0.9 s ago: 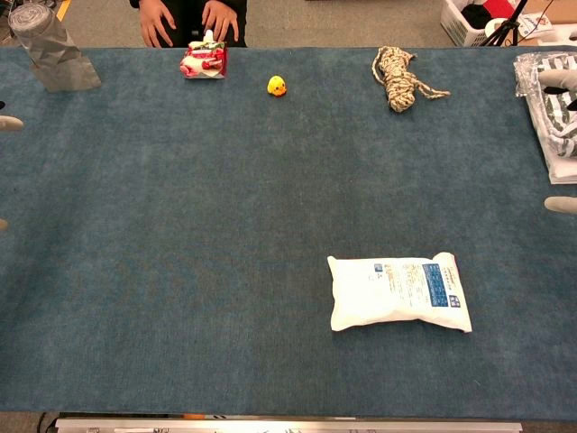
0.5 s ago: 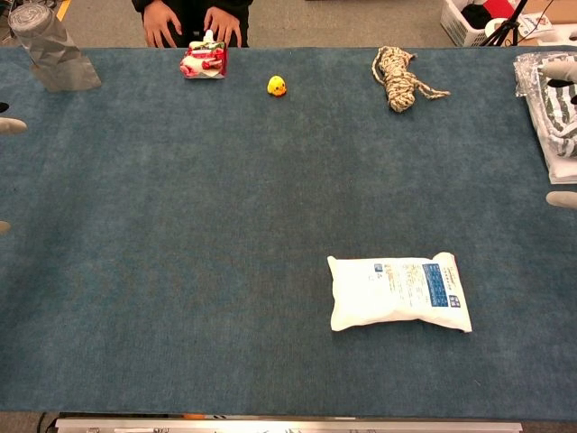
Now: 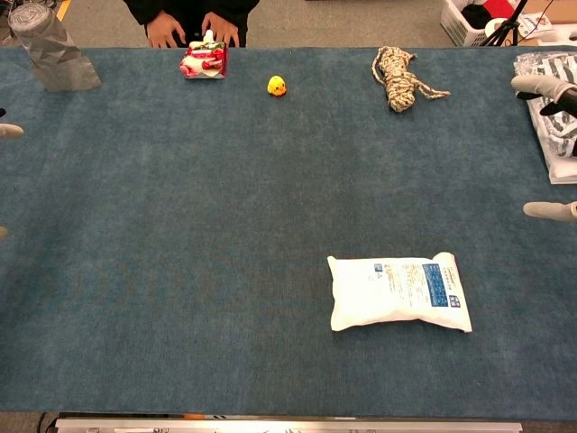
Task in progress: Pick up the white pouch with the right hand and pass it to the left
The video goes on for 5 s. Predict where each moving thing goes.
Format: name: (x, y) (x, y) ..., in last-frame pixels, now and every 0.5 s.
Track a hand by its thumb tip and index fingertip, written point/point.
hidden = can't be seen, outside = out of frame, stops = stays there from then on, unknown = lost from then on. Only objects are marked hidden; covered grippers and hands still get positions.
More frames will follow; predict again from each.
white pouch with blue label: (399, 291) (399, 291) (399, 291) (399, 291) (399, 291) (399, 291) (399, 291) (399, 292) (398, 293) (394, 287) (388, 272)
left robot hand: (6, 233)/(23, 133) (12, 232)/(29, 133) (19, 234)/(38, 137) (18, 237)/(37, 142) (12, 241)/(31, 145) (9, 244)/(26, 148) (8, 246)/(25, 151) (6, 247)/(23, 152) (4, 249)/(19, 154) (4, 251)/(19, 155) (7, 245)/(23, 150)
right robot hand: (525, 209)/(513, 83) (503, 245)/(470, 125) (498, 291)/(442, 183) (488, 325)/(419, 228) (478, 334)/(410, 244) (476, 341)/(409, 255) (467, 338)/(405, 253) (454, 336)/(395, 251) (452, 338)/(392, 249) (446, 331)/(389, 239) (438, 316)/(391, 239)

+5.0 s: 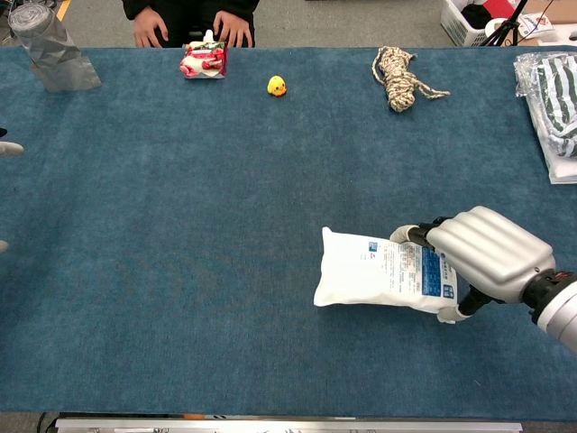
white pouch with blue label: (388, 272) (389, 226) (372, 159) (359, 148) (351, 153) (350, 161) (328, 166) (309, 177) (303, 176) (301, 176) (260, 189)
left robot hand: (7, 245)/(23, 150) (17, 241)/(32, 144) (86, 240)/(101, 149) (145, 220)/(152, 140) (202, 191)/(201, 129) (251, 183)/(250, 136) (275, 198)/(269, 150) (279, 200)/(269, 151) (275, 187)/(261, 146) (272, 177)/(254, 150) (260, 165)/(239, 150)
right robot hand: (438, 316)/(391, 239) (441, 273)/(398, 191) (427, 213)/(386, 119) (415, 201)/(371, 108) (407, 202)/(361, 112) (407, 207)/(360, 120) (385, 210)/(335, 126) (368, 217)/(315, 137) (361, 217)/(308, 136) (356, 219)/(304, 138) (356, 214)/(305, 142)

